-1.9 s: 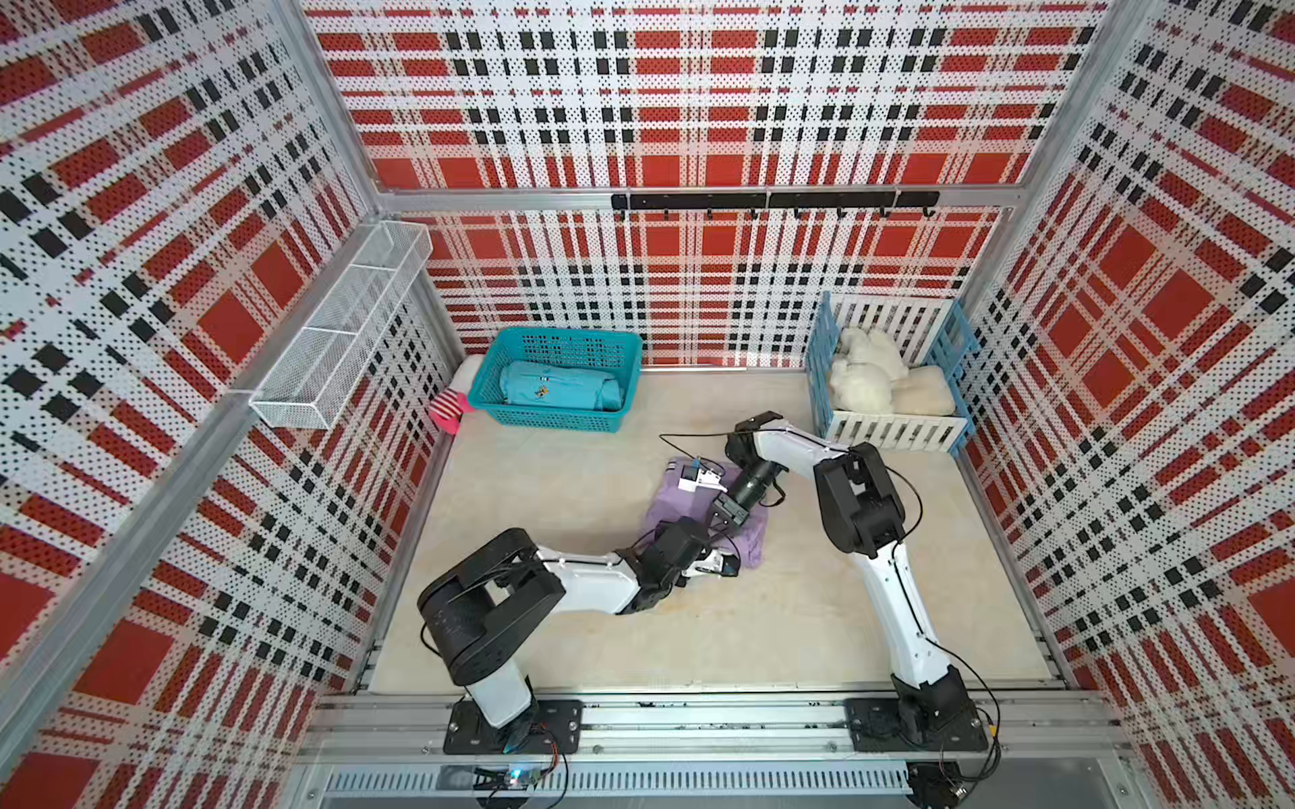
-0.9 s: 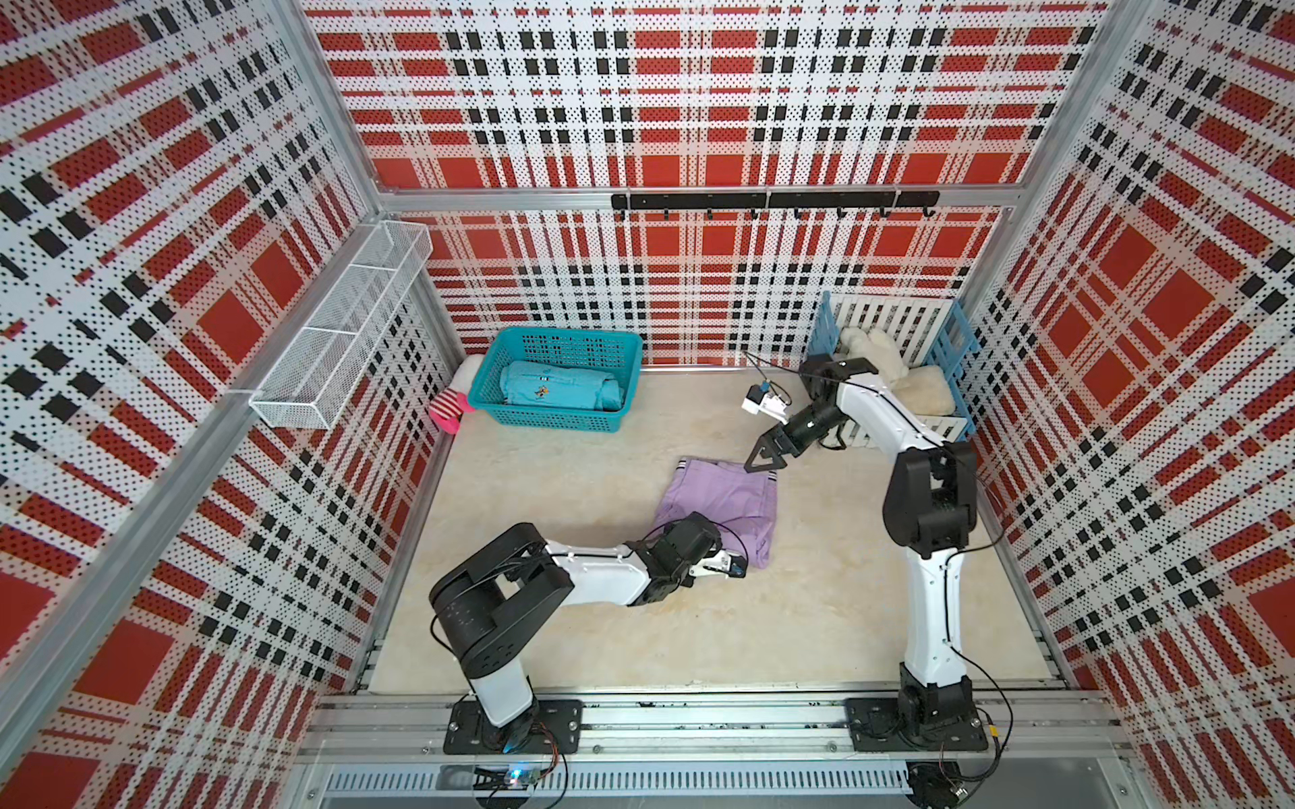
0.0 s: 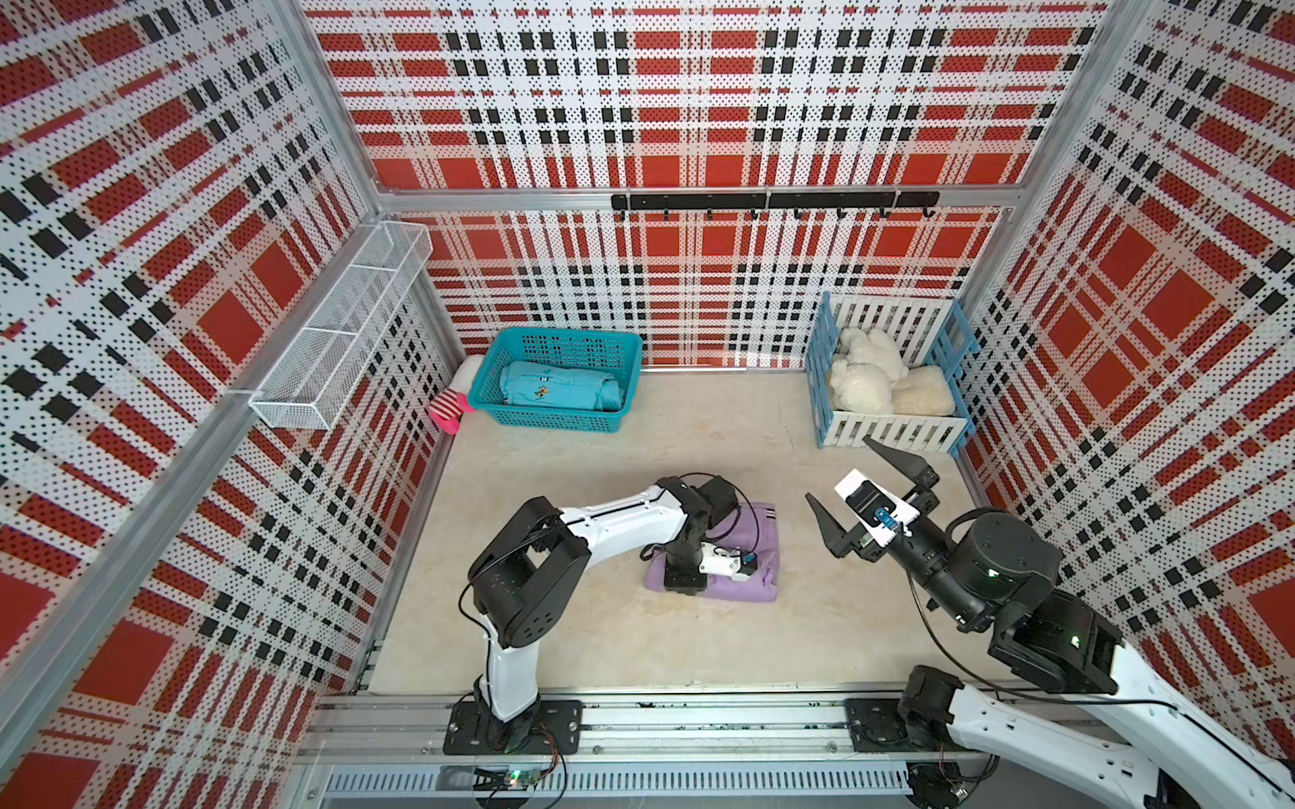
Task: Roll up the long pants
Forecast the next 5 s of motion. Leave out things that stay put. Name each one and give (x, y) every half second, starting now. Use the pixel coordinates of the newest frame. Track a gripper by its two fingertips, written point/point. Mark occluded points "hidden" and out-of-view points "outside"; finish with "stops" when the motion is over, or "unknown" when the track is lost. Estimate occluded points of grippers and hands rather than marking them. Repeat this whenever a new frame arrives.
purple long pants: (714, 552) (702, 546) (702, 547) (702, 548) (702, 546) (688, 532) stops
robot's left gripper: (687, 588)/(686, 596) (675, 587)/(676, 595) (678, 587)/(679, 594) (678, 586)/(679, 594) (678, 586)/(679, 593) (662, 553)/(677, 579) (523, 495)/(563, 509) (470, 458)/(523, 469) (543, 465)/(603, 494) (647, 539)/(651, 591) (662, 530)/(665, 577)
robot's right gripper: (804, 495)/(858, 441) (743, 591)/(744, 540) (730, 622)/(723, 580) (716, 614)/(712, 575) (712, 591)/(713, 563) (699, 579)/(700, 567) (698, 569)/(699, 559) (701, 561)/(701, 555) (692, 554)/(693, 551) stops

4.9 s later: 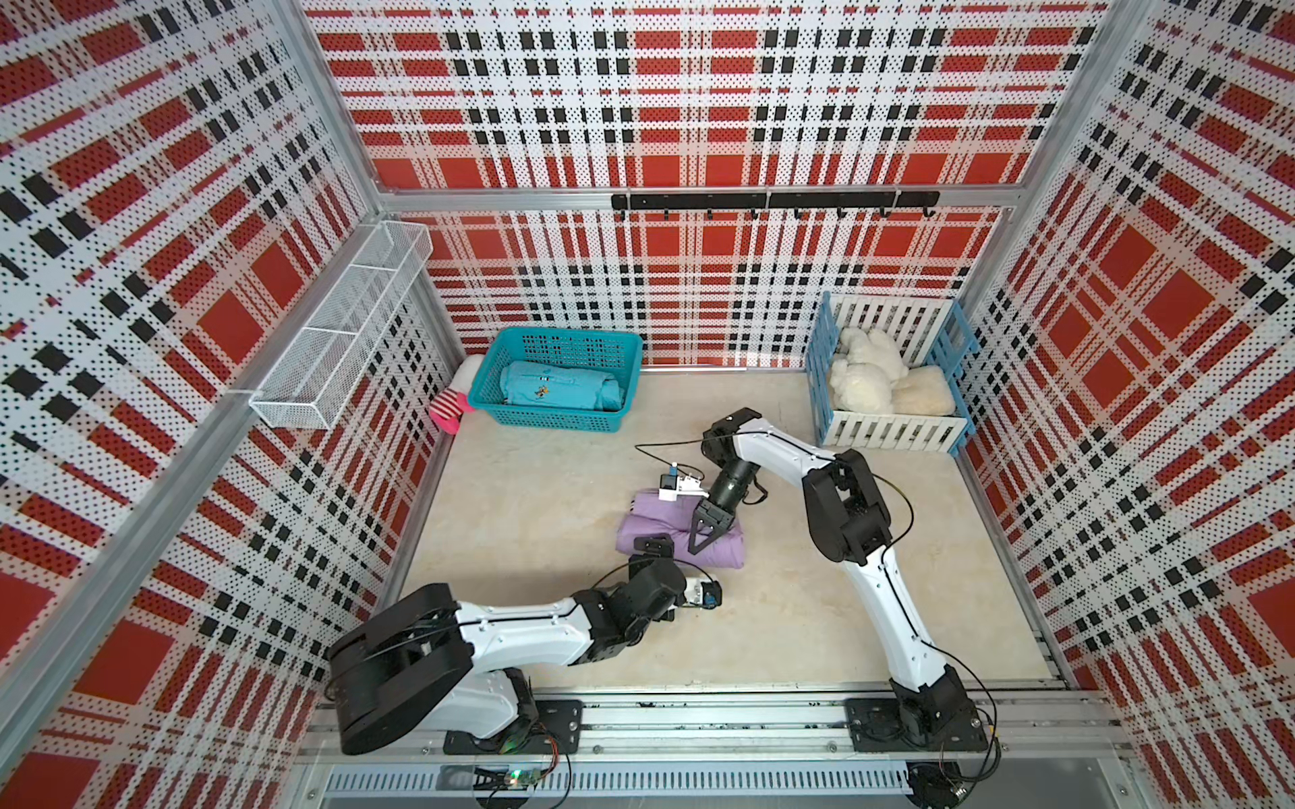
purple long pants: (680, 532) (680, 531) (681, 530) (684, 528) (695, 507) (693, 505) (688, 508) (688, 508) (688, 504) (674, 493) (668, 491)
robot's left gripper: (665, 535)/(666, 583) (675, 526)/(675, 571) (680, 540)/(680, 552) (680, 539)/(680, 552) (693, 522)/(693, 536) (691, 522)/(692, 535) (690, 528)/(691, 538) (690, 527)/(691, 538) (689, 526)/(691, 536) (676, 512)/(680, 521) (670, 510)/(673, 520)
robot's right gripper: (692, 554)/(693, 552) (692, 554)/(693, 552) (695, 553)/(696, 551) (722, 507)/(726, 504) (778, 455)/(790, 436) (781, 548)/(790, 520) (735, 583)/(737, 551) (714, 560)/(715, 527) (710, 544)/(711, 514) (700, 513)/(701, 503) (694, 525)/(697, 502)

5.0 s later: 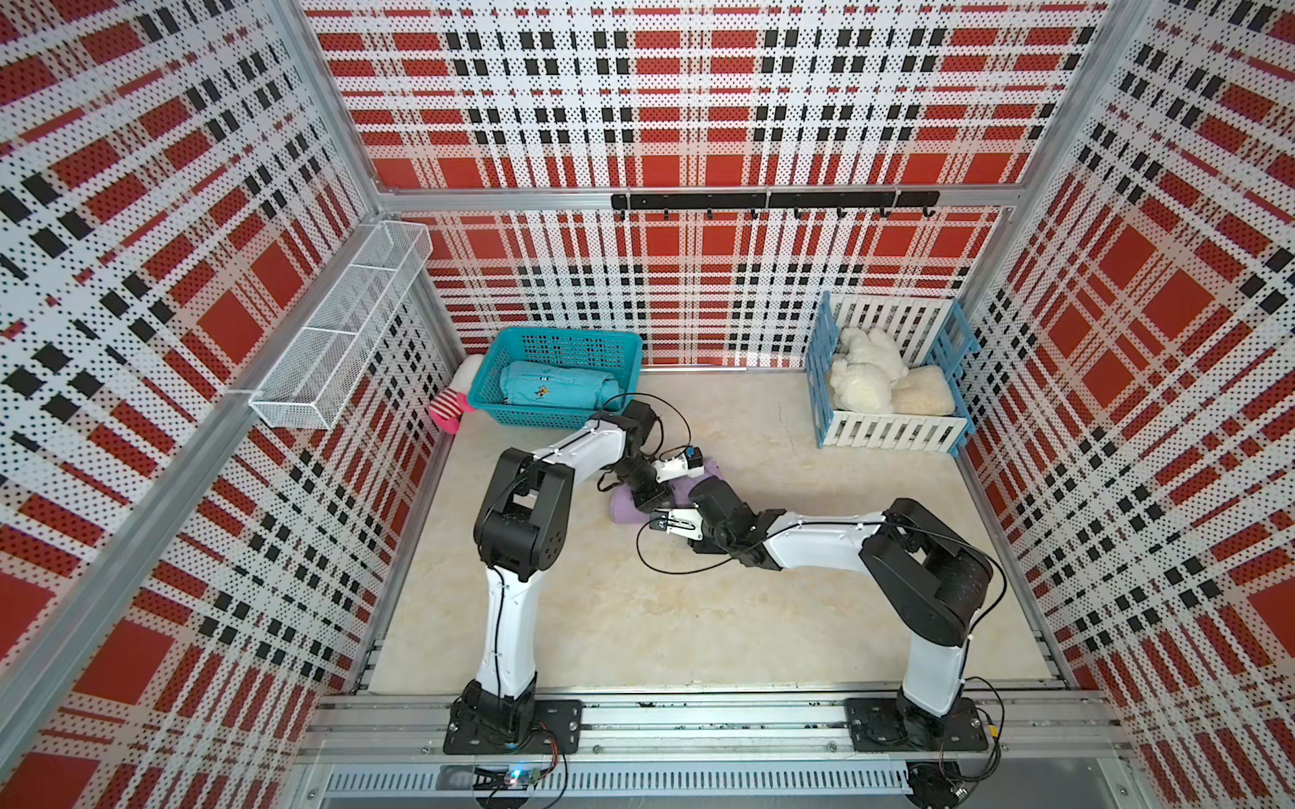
purple long pants: (668, 491) (669, 492) (669, 493) (670, 495) (671, 496) (668, 492) (660, 487) (663, 481) (671, 484) (675, 500) (680, 516)
robot's left gripper: (670, 510)/(673, 520) (673, 513)/(675, 523) (674, 513)/(677, 523) (671, 508)/(674, 519) (674, 516)/(676, 526) (669, 508)/(672, 518) (660, 502)/(664, 515) (611, 479)/(635, 505) (493, 463)/(536, 483) (495, 435)/(546, 449) (540, 461)/(589, 488)
robot's right gripper: (694, 525)/(697, 502) (706, 537)/(706, 507) (698, 527)/(699, 496) (696, 523)/(696, 492) (682, 527)/(681, 486) (675, 515)/(675, 478) (676, 507)/(675, 488) (673, 504)/(673, 487) (693, 509)/(693, 494) (688, 525)/(689, 514) (690, 529)/(691, 525)

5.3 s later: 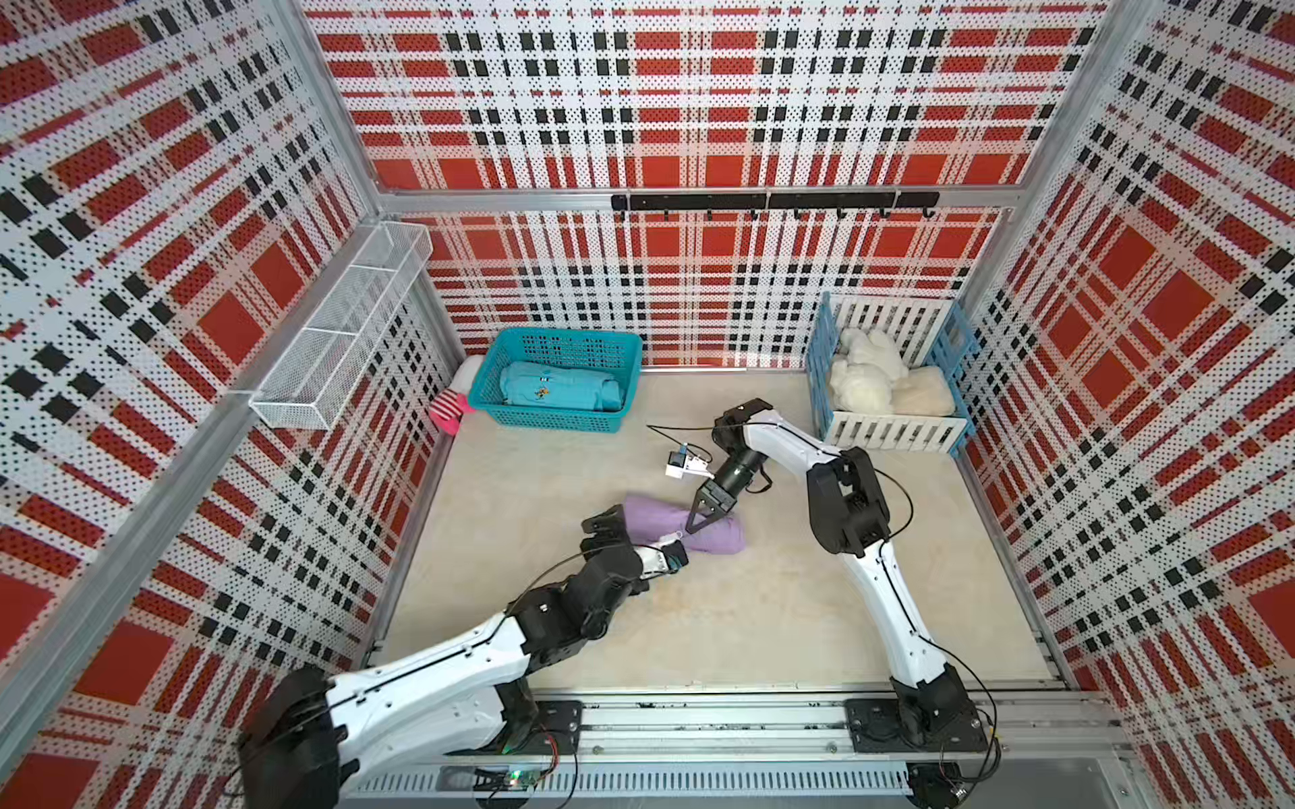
purple long pants: (682, 526) (682, 529) (682, 528) (683, 526) (684, 524) (644, 465) (595, 390) (559, 324) (559, 330) (569, 366) (596, 383)
teal plastic basket: (556, 378) (556, 378) (556, 378) (556, 378) (556, 378) (556, 378) (556, 378) (556, 378) (556, 378) (563, 384) (587, 404)
rolled light blue garment: (560, 386) (560, 386) (560, 386) (560, 386) (560, 386) (560, 386) (560, 386) (560, 386) (560, 386) (564, 398) (589, 420)
robot's left gripper: (618, 506)/(636, 551) (659, 512)/(654, 555) (675, 509)/(666, 545) (672, 519)/(670, 529) (673, 516)/(671, 529) (649, 466)/(650, 481) (579, 386)/(583, 399) (546, 315)/(550, 324) (547, 322)/(550, 331) (563, 361)/(565, 372) (598, 389)/(597, 402)
robot's right gripper: (689, 533)/(691, 531) (690, 538)/(691, 537) (690, 538)/(691, 537) (692, 537)/(693, 535) (728, 507)/(734, 507) (779, 458)/(797, 440) (785, 483)/(807, 460) (761, 457)/(783, 442) (751, 438)/(773, 432) (755, 467)/(777, 465) (763, 491)/(782, 487)

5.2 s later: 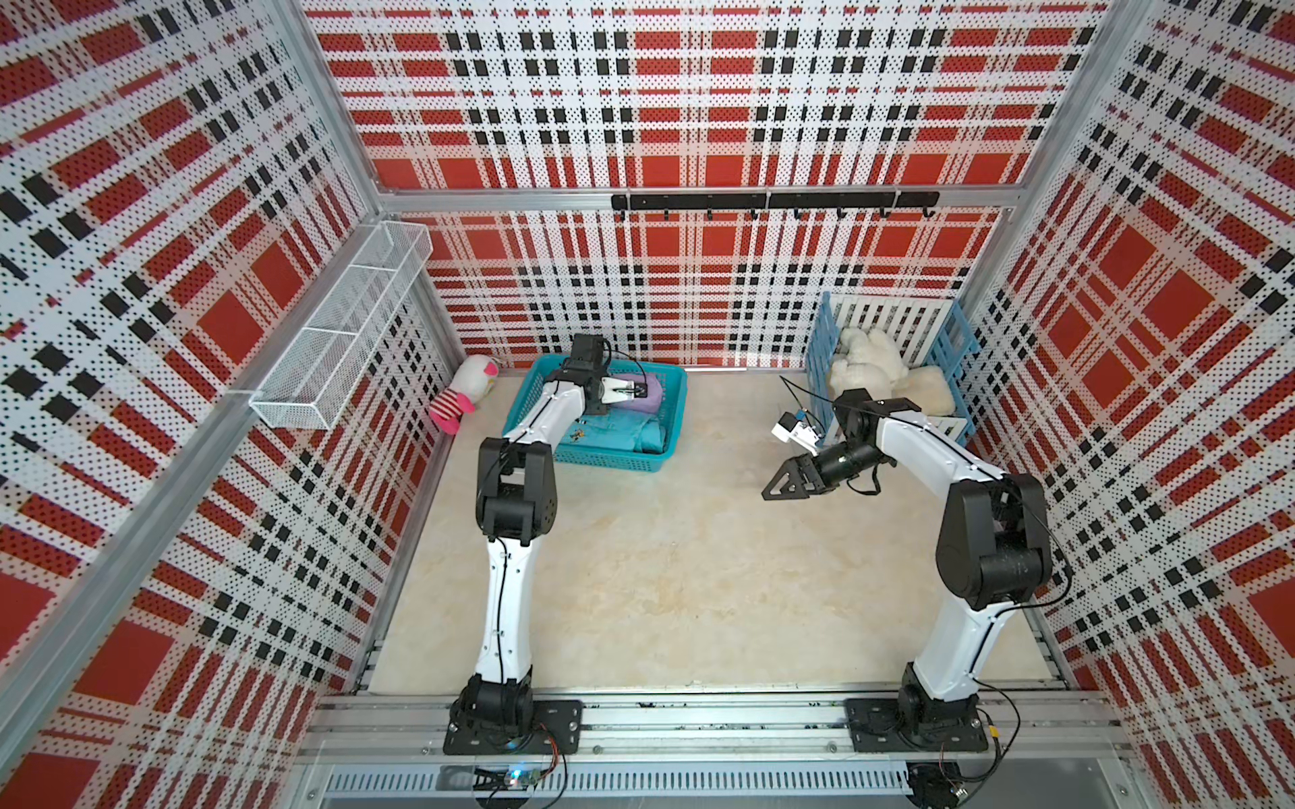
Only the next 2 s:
robot's left gripper: (598, 384)/(598, 397) (581, 375)/(587, 415) (571, 363)/(582, 405) (540, 329)/(582, 363) (510, 487)/(561, 487)
robot's right gripper: (765, 495)/(783, 492) (766, 499)/(782, 498) (767, 502)/(783, 500) (790, 451)/(817, 438) (829, 484)/(874, 477)

